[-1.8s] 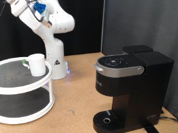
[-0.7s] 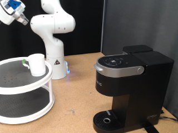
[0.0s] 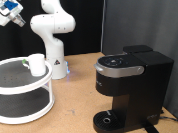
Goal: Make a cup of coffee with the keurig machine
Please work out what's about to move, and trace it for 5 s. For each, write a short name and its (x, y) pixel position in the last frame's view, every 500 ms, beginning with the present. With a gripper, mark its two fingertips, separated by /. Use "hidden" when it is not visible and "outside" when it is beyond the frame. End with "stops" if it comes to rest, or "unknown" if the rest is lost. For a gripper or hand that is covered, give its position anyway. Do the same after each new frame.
white mug with green-taped handle: (36, 65) (36, 65) (36, 65) (36, 65) (36, 65) (36, 65) (36, 65) (37, 64) (39, 60) (42, 50) (46, 47)
white robot gripper: (23, 25)/(24, 23) (23, 31)/(25, 29) (24, 41)/(27, 38) (23, 51)/(28, 46) (22, 60)/(30, 51) (22, 64)/(32, 57) (24, 63)/(29, 58) (26, 60)/(28, 58) (28, 56)/(30, 55) (31, 47)/(33, 45) (35, 44)/(37, 42)

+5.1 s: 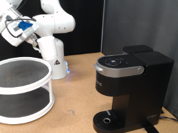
white mug with green-taped handle: (46, 48) (58, 53) (66, 59) (69, 65) (70, 73) (71, 82) (73, 90) (79, 95) (87, 97) (95, 99) (101, 101)
white robot gripper: (36, 45)/(38, 43) (47, 49)/(49, 47) (55, 54)/(57, 53) (58, 60)/(60, 59) (60, 68)/(62, 67) (61, 78)/(63, 76) (63, 86)/(64, 84) (69, 91)/(70, 89) (77, 93)/(78, 91) (85, 94)/(86, 92) (91, 97)/(93, 95)

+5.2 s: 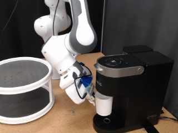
white mug with green-taped handle: (103, 103) (105, 109) (105, 112) stops
white robot gripper: (93, 98)/(95, 96) (95, 104)/(97, 102) (94, 110)/(97, 101) (85, 106)/(89, 94) (80, 100)/(85, 86) (79, 92)/(84, 80) (79, 80)/(83, 68) (77, 62)/(81, 52) (79, 52)/(82, 43) (85, 47)/(85, 39) (91, 42)/(88, 35)

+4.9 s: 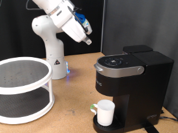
white robot gripper: (90, 43)/(87, 36) (94, 39)/(90, 31) (105, 31)/(98, 24) (114, 32)/(104, 25) (119, 39)/(108, 31) (118, 49)/(108, 41) (115, 54)/(109, 50) (113, 56)/(112, 55) (113, 58)/(112, 57) (113, 61)/(112, 59) (114, 62)/(112, 61)

